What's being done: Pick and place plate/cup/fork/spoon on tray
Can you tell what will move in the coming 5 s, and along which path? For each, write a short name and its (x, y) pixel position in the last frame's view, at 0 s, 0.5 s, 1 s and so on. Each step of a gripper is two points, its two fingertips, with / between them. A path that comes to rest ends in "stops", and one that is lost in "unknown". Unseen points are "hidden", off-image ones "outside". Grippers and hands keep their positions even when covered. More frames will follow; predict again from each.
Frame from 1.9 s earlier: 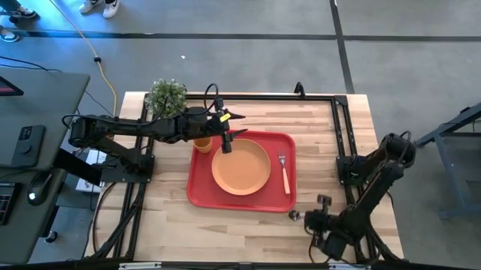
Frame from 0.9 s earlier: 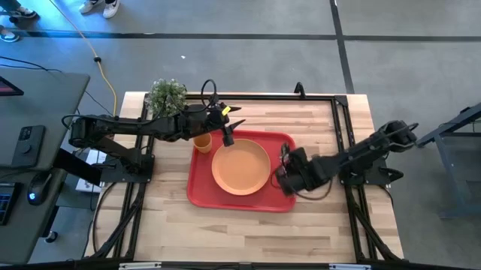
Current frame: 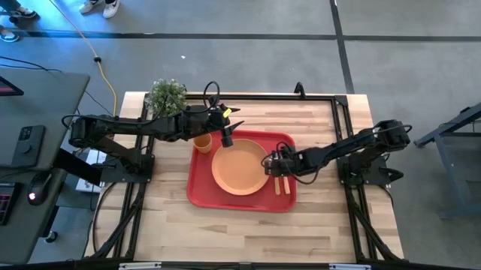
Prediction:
robot's left gripper: (240, 110)/(243, 120) (243, 115)/(246, 125) (233, 127)/(235, 133) (204, 131)/(205, 131) (193, 132)/(193, 132) (192, 134)/(192, 134) (198, 139)/(198, 139) (203, 149)/(203, 149) (199, 144)/(199, 144) (192, 140)/(192, 140) (191, 143)/(191, 143)
robot's right gripper: (274, 168)/(277, 168) (277, 150)/(278, 149) (278, 159)/(278, 158) (265, 159)/(265, 159) (289, 150)/(289, 150) (301, 157)/(301, 157) (300, 161)/(300, 161) (301, 165)/(301, 165) (303, 167)/(303, 167) (301, 157)/(301, 157) (304, 169)/(304, 169)

